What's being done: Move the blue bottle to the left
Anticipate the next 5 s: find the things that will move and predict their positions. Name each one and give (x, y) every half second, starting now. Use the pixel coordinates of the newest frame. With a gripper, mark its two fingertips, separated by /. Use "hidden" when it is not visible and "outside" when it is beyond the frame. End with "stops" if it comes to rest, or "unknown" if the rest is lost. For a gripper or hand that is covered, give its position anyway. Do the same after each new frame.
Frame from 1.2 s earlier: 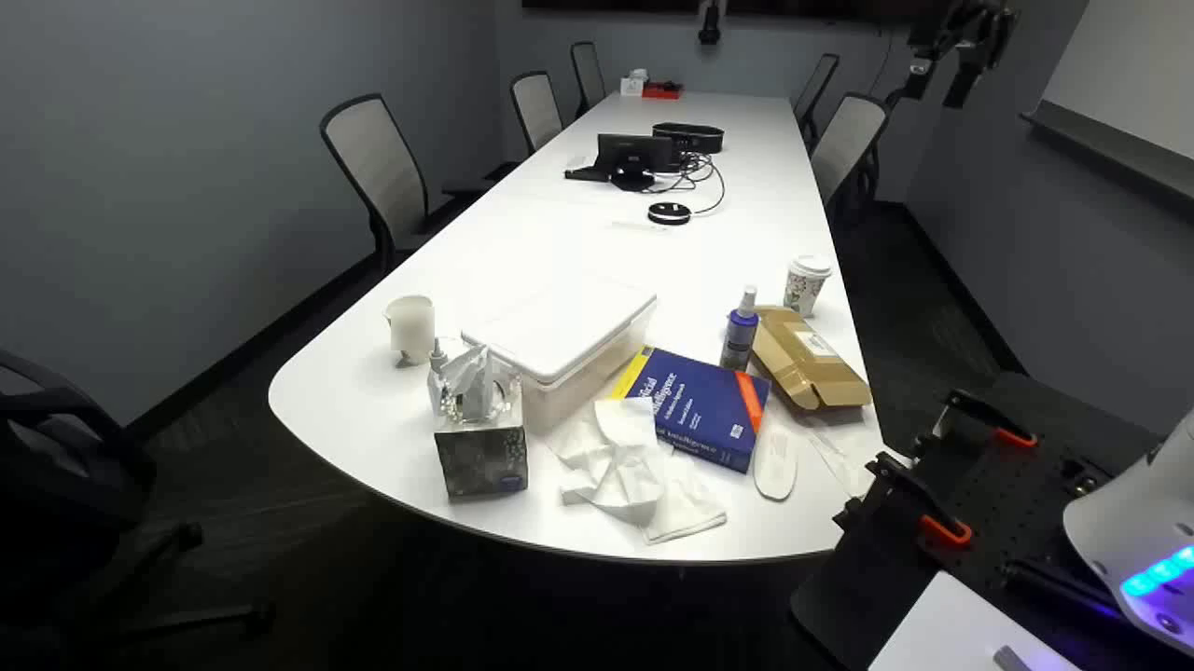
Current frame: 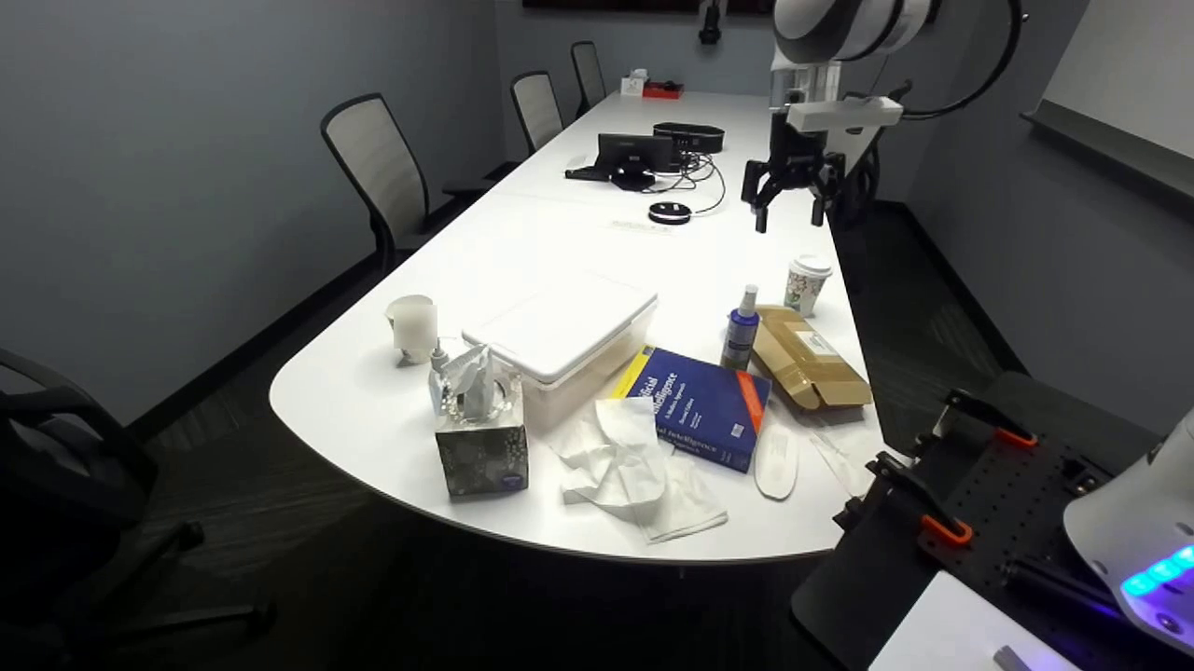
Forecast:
blue spray bottle: (741, 334) (741, 334) (741, 334) (741, 334) (740, 334) (738, 330) (732, 309) (714, 269) (671, 268) (642, 283) (635, 294)
gripper: (813, 225)/(763, 232) (783, 273)/(735, 279) (769, 291)/(720, 296) (769, 300)/(721, 306) (758, 310)/(734, 312) (754, 310)/(738, 312) (749, 281)/(733, 283) (733, 233)/(716, 236) (687, 228)/(671, 232) (654, 244)/(640, 250) (653, 250)/(639, 256)

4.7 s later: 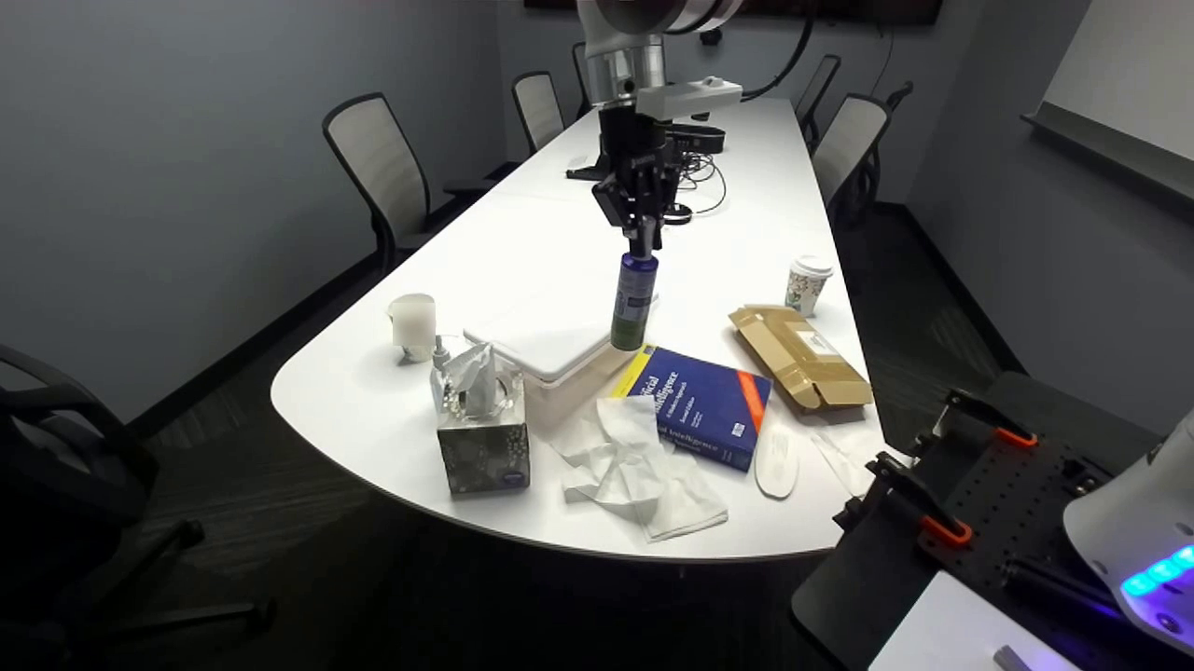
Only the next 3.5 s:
blue spray bottle: (634, 291) (636, 296) (617, 330) (581, 378) (563, 428) (548, 443) stops
gripper: (651, 249)/(637, 256) (654, 253)/(640, 259) (637, 284)/(624, 292) (592, 336)/(578, 347) (573, 394)/(560, 406) (556, 405)/(543, 418) (561, 387)/(530, 416) (564, 331)/(518, 360)

